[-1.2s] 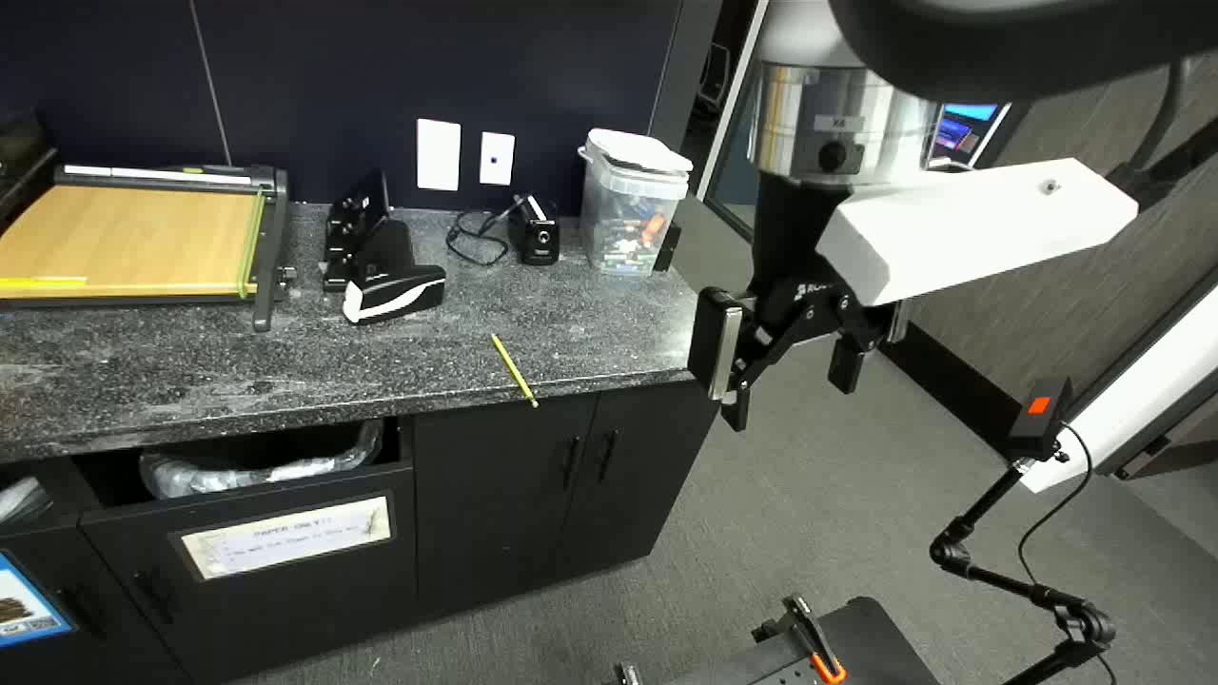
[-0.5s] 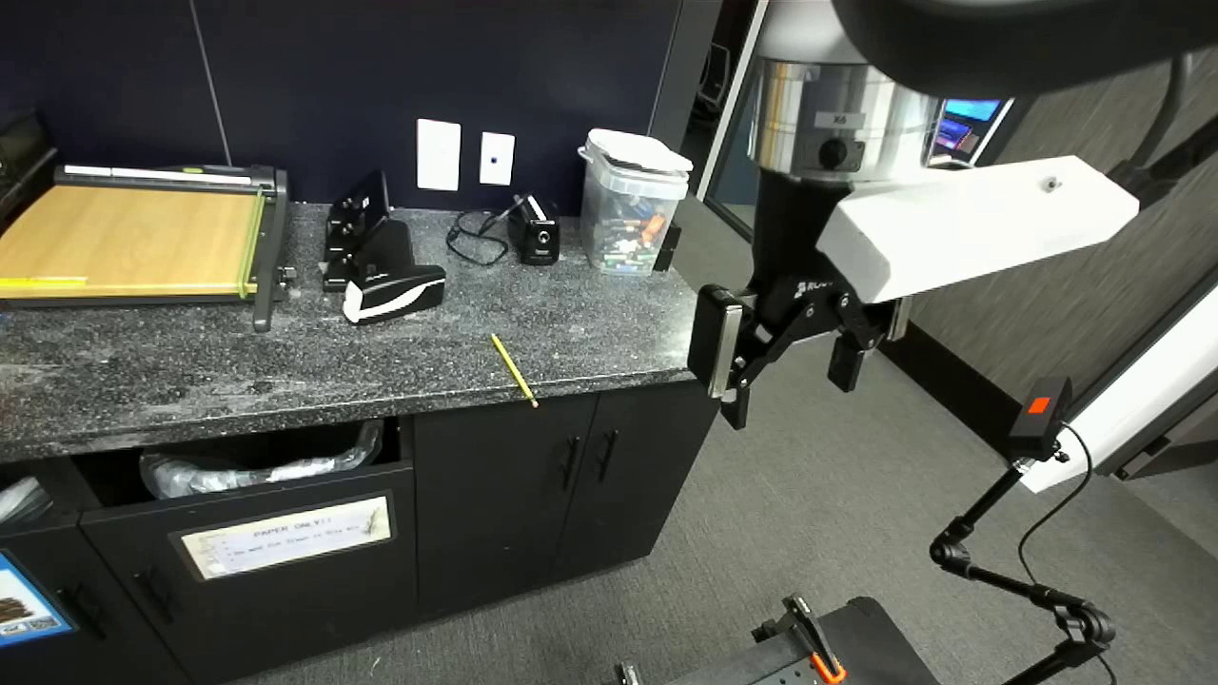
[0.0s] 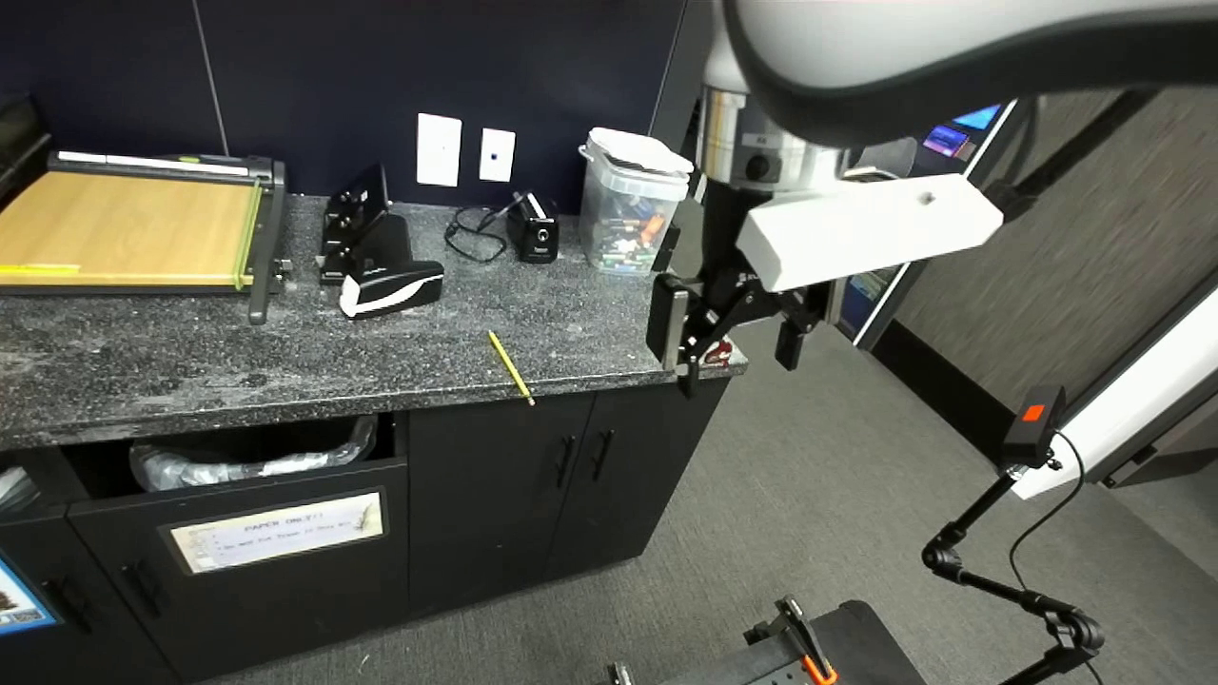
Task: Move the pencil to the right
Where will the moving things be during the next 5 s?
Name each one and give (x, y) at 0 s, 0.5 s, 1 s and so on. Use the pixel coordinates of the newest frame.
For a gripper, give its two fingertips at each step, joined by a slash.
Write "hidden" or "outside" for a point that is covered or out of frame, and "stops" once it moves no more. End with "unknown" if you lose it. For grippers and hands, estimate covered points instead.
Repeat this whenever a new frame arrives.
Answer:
yellow pencil: (514, 369) (514, 369) (514, 369) (514, 369) (514, 369) (514, 369) (509, 365) (505, 362) (539, 319) (594, 305) (631, 303)
gripper: (786, 358)/(695, 386) (703, 301)/(631, 315) (652, 307)/(593, 315) (615, 347)/(564, 356) (561, 359)/(512, 366) (539, 366)/(500, 372) (516, 365)/(503, 367) (507, 351)/(502, 352) (542, 313)/(538, 313) (600, 297)/(595, 296) (636, 304)/(632, 302)

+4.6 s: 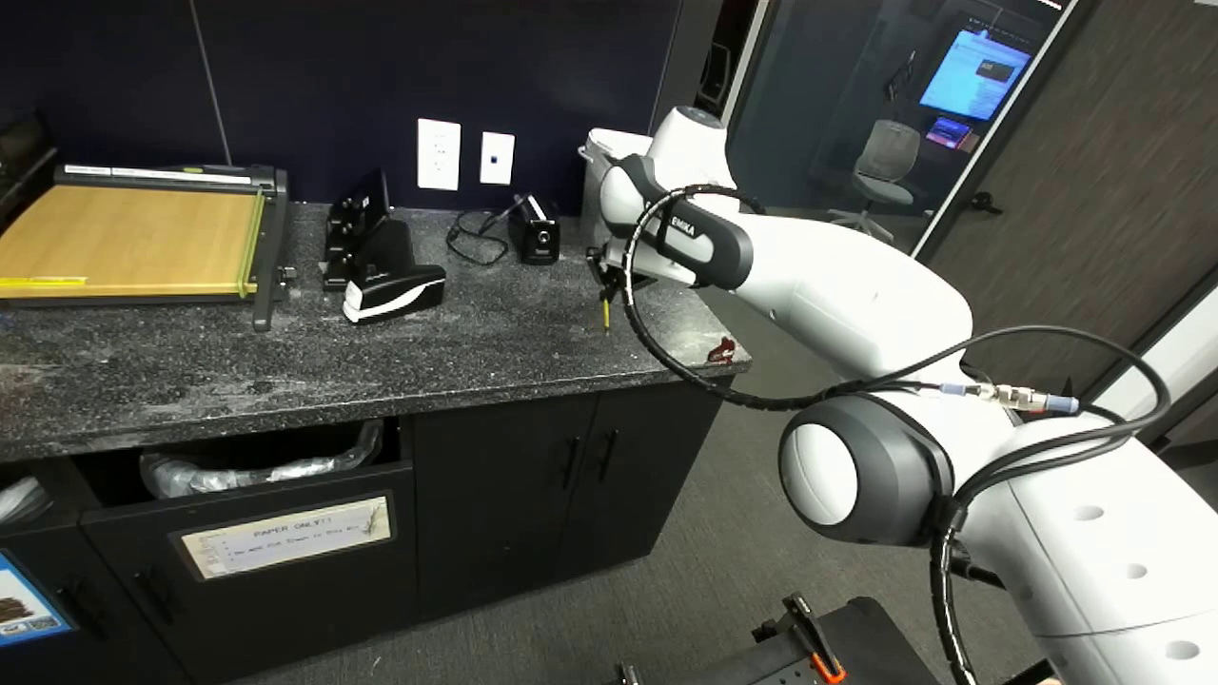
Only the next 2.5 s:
yellow pencil: (605, 303) (636, 304) (649, 318) (658, 331) stops
gripper: (609, 298)/(605, 297) (640, 305)/(636, 303) (652, 315)/(648, 314) (661, 336)/(656, 333) (673, 347)/(646, 333) (665, 348)/(624, 327)

